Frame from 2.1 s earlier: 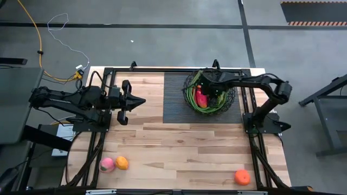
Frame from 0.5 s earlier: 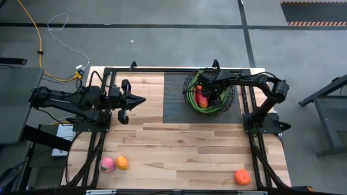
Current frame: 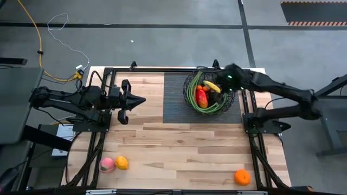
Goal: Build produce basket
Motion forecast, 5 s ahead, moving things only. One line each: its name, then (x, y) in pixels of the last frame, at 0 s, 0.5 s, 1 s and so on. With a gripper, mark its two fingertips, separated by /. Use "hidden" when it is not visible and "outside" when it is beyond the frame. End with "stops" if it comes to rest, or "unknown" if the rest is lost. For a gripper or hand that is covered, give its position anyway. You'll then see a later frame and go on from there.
yellow mango: (122, 162) (122, 162) (122, 162) (122, 162) (122, 162) (122, 162) (122, 162) (122, 162) (122, 162) (122, 162) (128, 157)
robot's left gripper: (146, 100)/(146, 100) (146, 101)/(146, 101) (145, 102)/(145, 102) (145, 102)/(145, 102) (146, 102)/(145, 103) (147, 96)/(146, 106) (147, 96)/(146, 111) (133, 139)/(126, 153) (126, 158)/(117, 171) (126, 159)/(117, 171) (128, 157)/(120, 168)
robot's right gripper: (208, 95)/(213, 84) (202, 99)/(202, 88) (202, 101)/(202, 87) (202, 100)/(202, 97) (202, 100)/(202, 100) (202, 100)/(202, 100) stops

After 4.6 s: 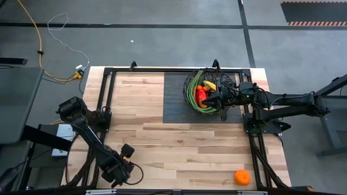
yellow mango: (122, 162) (129, 155) (137, 148) (149, 129) (164, 100) (163, 100) (164, 97) (165, 93) stops
robot's left gripper: (126, 158)/(118, 170) (127, 158)/(120, 168) (125, 159)/(119, 166) (162, 120)/(159, 129) (167, 96)/(167, 104) (166, 95)/(166, 103) (167, 94)/(167, 101) (168, 88)/(168, 91) (168, 87)/(167, 86) (169, 91)/(168, 89) (169, 91)/(167, 90)
robot's right gripper: (202, 103)/(202, 103) (202, 103)/(202, 103) (202, 103)/(202, 103) (202, 103)/(202, 103) (202, 102)/(202, 102) (201, 102)/(201, 102) (193, 102)/(193, 96) (182, 101)/(181, 87) (173, 99)/(173, 85) stops

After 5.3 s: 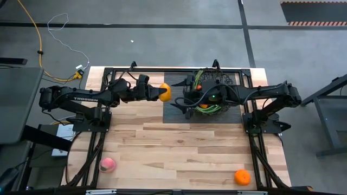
yellow mango: (165, 93) (164, 91) (164, 93) (163, 93) (163, 92) (163, 92) (163, 93) (164, 94) (163, 93) (171, 88) (196, 80)
robot's left gripper: (169, 91)/(167, 90) (169, 90)/(166, 88) (169, 92)/(166, 90) (169, 93)/(166, 91) (169, 92)/(166, 90) (169, 94)/(166, 92) (169, 96)/(166, 93) (169, 94)/(166, 92) (170, 92)/(166, 92) (164, 80)/(159, 80) (148, 74)/(150, 83)
robot's right gripper: (171, 103)/(172, 86) (170, 104)/(172, 86) (168, 104)/(169, 86) (163, 103)/(164, 85) (161, 101)/(162, 84) (160, 101)/(161, 84) (160, 104)/(160, 87) (160, 103)/(161, 87) (161, 101)/(161, 86) (166, 95)/(168, 79) (192, 84)/(197, 69)

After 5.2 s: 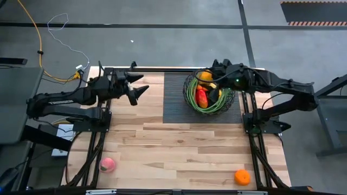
yellow mango: (206, 76) (210, 82) (213, 83) (215, 86) (216, 94) (216, 99) stops
robot's left gripper: (144, 76)/(149, 86) (147, 87)/(148, 100) (147, 87)/(148, 100) (148, 88)/(148, 101) (148, 88)/(148, 101) (147, 88)/(148, 101) (147, 88)/(148, 101) (147, 88)/(148, 101) (148, 88)/(148, 101) (148, 91)/(147, 104) (148, 91)/(147, 104)
robot's right gripper: (201, 84)/(207, 71) (206, 88)/(212, 78) (206, 88)/(213, 77) (214, 96)/(222, 89) (211, 101)/(219, 95) (209, 101)/(219, 96) (210, 102)/(220, 97) (209, 97)/(219, 89) (205, 101)/(210, 91) (200, 104)/(202, 90) (200, 104)/(201, 90)

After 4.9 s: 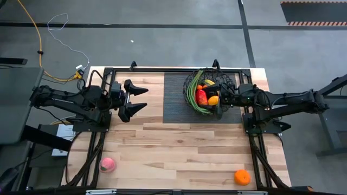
orange: (242, 177) (242, 177) (242, 177) (242, 177) (242, 177) (238, 174) (220, 158) (203, 137) (185, 108) (180, 98) (182, 99)
robot's left gripper: (148, 91)/(147, 104) (148, 91)/(148, 104) (148, 91)/(148, 103) (149, 91)/(148, 104) (149, 91)/(148, 104) (148, 91)/(148, 104) (148, 91)/(148, 103) (148, 91)/(148, 103) (149, 92)/(148, 104) (157, 94)/(157, 107) (158, 94)/(159, 108)
robot's right gripper: (200, 105)/(201, 90) (215, 125)/(218, 114) (235, 169)/(245, 160) (238, 180)/(251, 172) (237, 184)/(249, 174) (239, 184)/(249, 176) (236, 180)/(243, 170) (191, 143)/(194, 132) (170, 106)/(172, 95) (180, 105)/(181, 93) (179, 107)/(180, 95)

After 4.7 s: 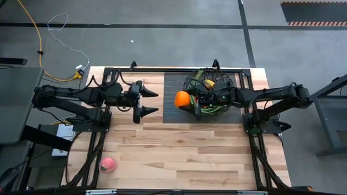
orange: (182, 99) (182, 99) (200, 85) (212, 78) (205, 81) stops
robot's left gripper: (158, 96)/(158, 109) (158, 94)/(159, 107) (158, 93)/(159, 106) (158, 92)/(159, 106) (158, 92)/(159, 105) (158, 92)/(159, 105) (158, 93)/(159, 106) (158, 93)/(159, 106) (157, 92)/(157, 105) (147, 85)/(146, 97) (149, 90)/(149, 102)
robot's right gripper: (179, 106)/(180, 94) (179, 106)/(181, 95) (198, 81)/(206, 72) (208, 83)/(217, 78) (200, 84)/(209, 79) (199, 84)/(208, 80) (199, 84)/(209, 79) (203, 80)/(213, 72) (204, 88)/(207, 80) (209, 103)/(203, 89) (202, 102)/(200, 89)

